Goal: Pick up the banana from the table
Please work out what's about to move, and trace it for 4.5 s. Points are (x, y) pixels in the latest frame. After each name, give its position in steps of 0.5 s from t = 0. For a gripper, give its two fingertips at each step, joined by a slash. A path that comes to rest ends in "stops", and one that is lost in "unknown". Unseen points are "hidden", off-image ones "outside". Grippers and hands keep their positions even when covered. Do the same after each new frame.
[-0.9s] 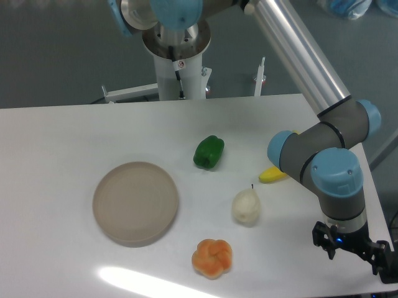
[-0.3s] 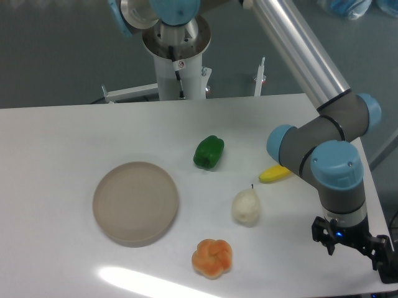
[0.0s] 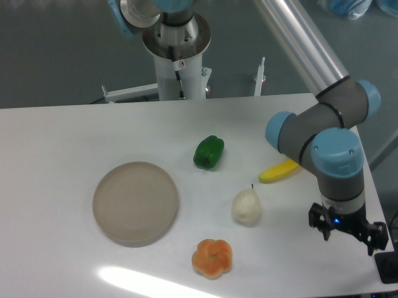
yellow banana: (290, 162) (290, 162) (290, 162) (290, 162) (290, 162) (290, 162) (288, 162) (288, 170) (290, 180) (291, 190)
gripper: (373, 254)/(331, 239) (353, 209)/(314, 193) (348, 168)/(316, 150) (332, 162)/(302, 147) (316, 163)/(288, 147) (307, 163)/(280, 147) (302, 163)/(288, 154) (304, 163)/(294, 157) (308, 176)/(300, 171) (309, 189)/(301, 184)

